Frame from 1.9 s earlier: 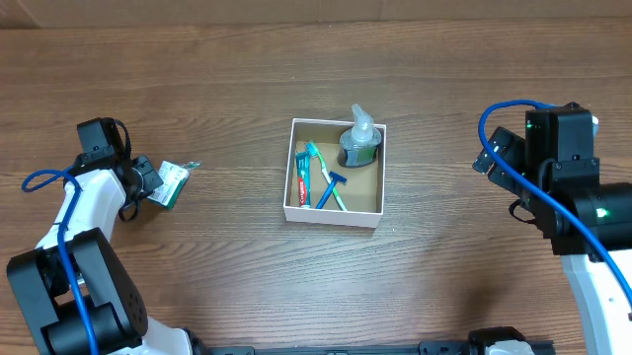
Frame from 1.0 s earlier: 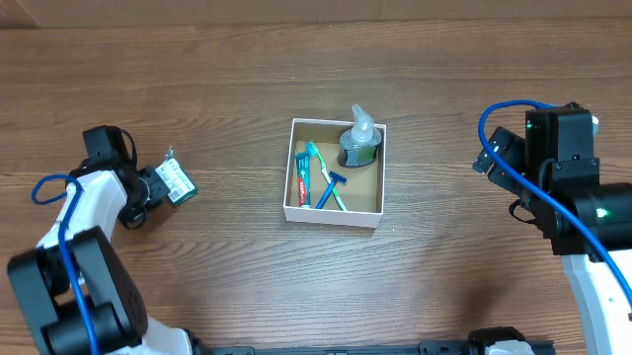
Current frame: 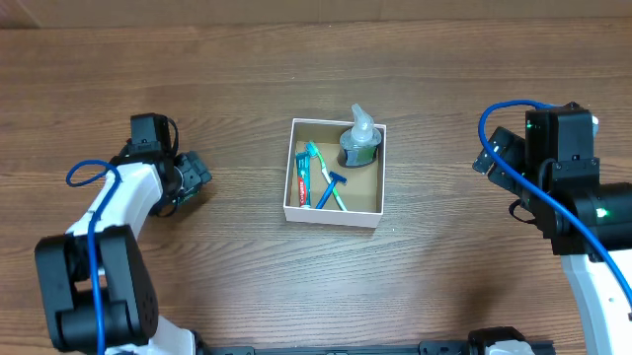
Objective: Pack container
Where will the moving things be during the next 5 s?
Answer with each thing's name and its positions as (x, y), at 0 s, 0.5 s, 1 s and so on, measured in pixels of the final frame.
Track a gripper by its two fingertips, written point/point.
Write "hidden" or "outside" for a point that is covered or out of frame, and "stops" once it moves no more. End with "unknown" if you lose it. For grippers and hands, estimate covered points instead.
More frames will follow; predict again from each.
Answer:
green and white soap packet: hidden (177, 183) (177, 183) (183, 135) (286, 145) (328, 156) (329, 169) (330, 179) stops
robot's left gripper: (161, 195)/(197, 171) (161, 189)/(189, 171) (164, 183)/(180, 173) (183, 149)/(200, 139) (300, 156)/(320, 154) (313, 164)/(337, 162) (248, 127)/(299, 116) (140, 136)/(191, 111) stops
robot's right gripper: (494, 147)/(550, 175) (494, 147)/(550, 175) (494, 147)/(550, 175) (494, 147)/(550, 175) (494, 147)/(550, 175) (494, 147)/(550, 175) (494, 147)/(550, 175) (494, 147)/(550, 175) (494, 147)/(550, 175) (540, 159)/(597, 193) (554, 197)/(599, 204)

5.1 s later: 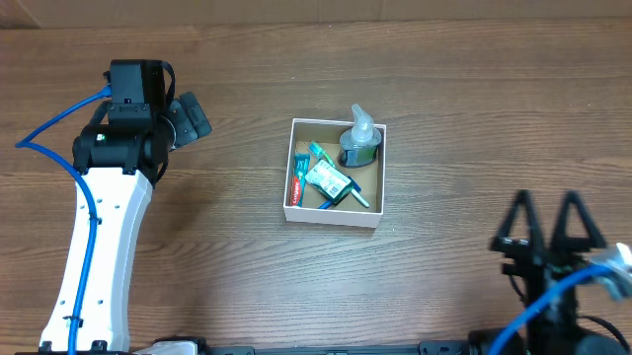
robot's left gripper: (140, 136)/(191, 112) (140, 136)/(191, 112) (140, 136)/(191, 112) (140, 136)/(191, 112) (140, 136)/(191, 112) (131, 134)/(185, 108) (10, 257)/(81, 234) outside outside (88, 280)/(147, 267) (175, 201)/(233, 213)
robot's right gripper: (521, 189)/(569, 191) (465, 192)/(517, 187) (448, 197)/(499, 190) (442, 202)/(493, 196) stops

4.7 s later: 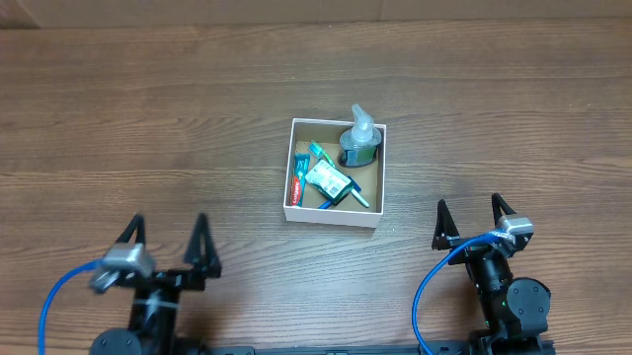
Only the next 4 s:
robot's left gripper: (142, 218)/(201, 219) (185, 205)/(238, 215) (167, 210)/(220, 209) stops

